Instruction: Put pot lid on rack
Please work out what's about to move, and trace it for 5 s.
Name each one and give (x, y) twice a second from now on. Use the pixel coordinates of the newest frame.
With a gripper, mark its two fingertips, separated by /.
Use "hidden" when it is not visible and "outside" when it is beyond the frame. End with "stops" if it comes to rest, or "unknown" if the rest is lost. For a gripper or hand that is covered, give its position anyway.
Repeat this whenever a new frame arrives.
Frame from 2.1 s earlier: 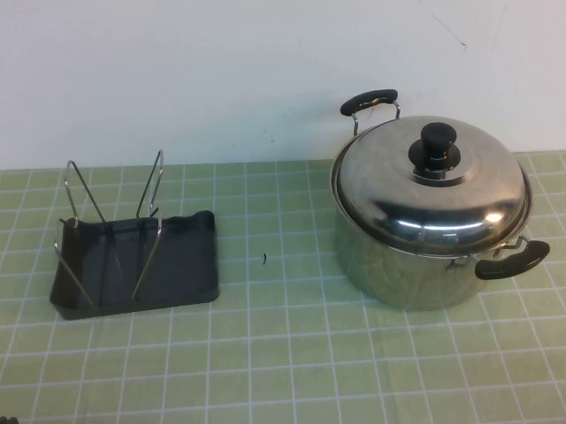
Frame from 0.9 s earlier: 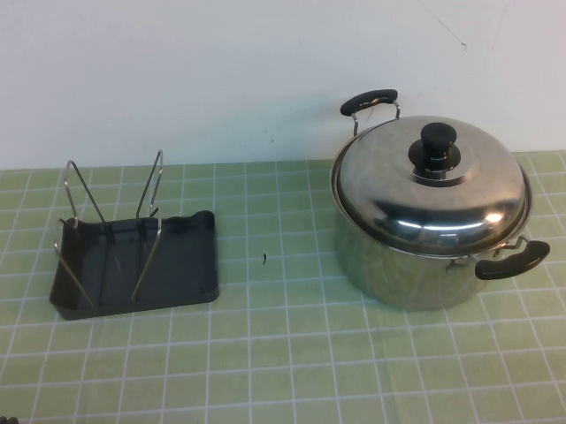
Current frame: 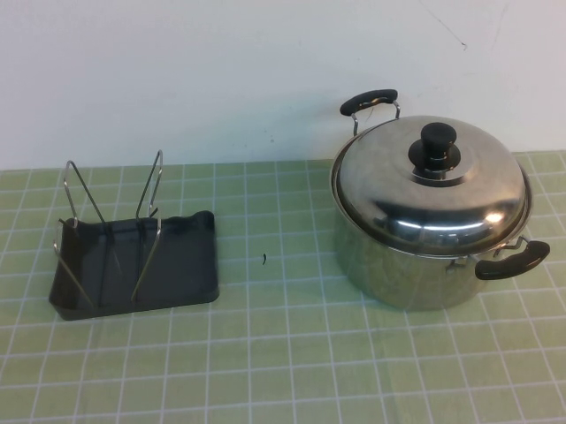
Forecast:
steel pot lid with black knob: (432, 181) (432, 181) (432, 181) (432, 181) (432, 181) (431, 164) (382, 130) (200, 261) (171, 281) (127, 260) (60, 137)
robot's left gripper: outside outside outside (48, 237)/(48, 237) (52, 244)/(52, 244) (53, 243)/(53, 243) (106, 268)/(68, 231) (117, 271)/(72, 236) (112, 267)/(103, 263) (122, 263)/(120, 263) (50, 118)/(60, 119)
robot's right gripper: outside outside outside (430, 122)/(443, 111) (405, 138)/(453, 116) (410, 136)/(435, 123) (392, 39)/(418, 8) (184, 212)/(203, 156) (161, 231)/(178, 177) (166, 175)/(206, 86) (252, 47)/(264, 20)

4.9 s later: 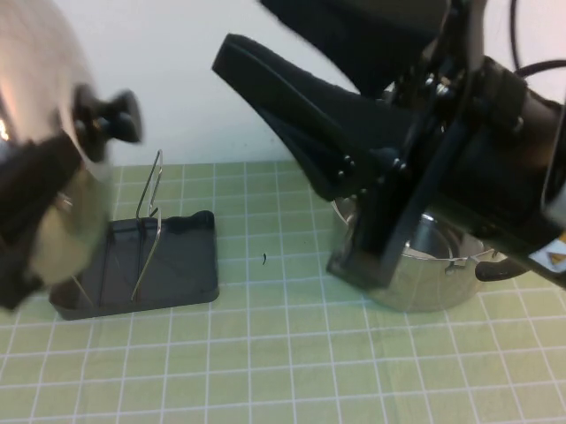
steel pot lid with black knob: (51, 132) (94, 157) (128, 177) (126, 199) (111, 194) (111, 198) stops
robot's left gripper: (54, 134)/(64, 136) (127, 147)/(135, 147) (164, 166)/(171, 165) (157, 178)/(185, 182) (118, 159)/(162, 168) (97, 153)/(143, 154) (20, 88)/(73, 89) outside outside outside outside
robot's right gripper: (252, 27)/outside (293, 145)/(293, 145) (294, 229)/(294, 229) (291, 249)/(291, 249) (291, 249)/(291, 249) (291, 249)/(291, 249) (308, 219)/(308, 219) outside outside outside outside

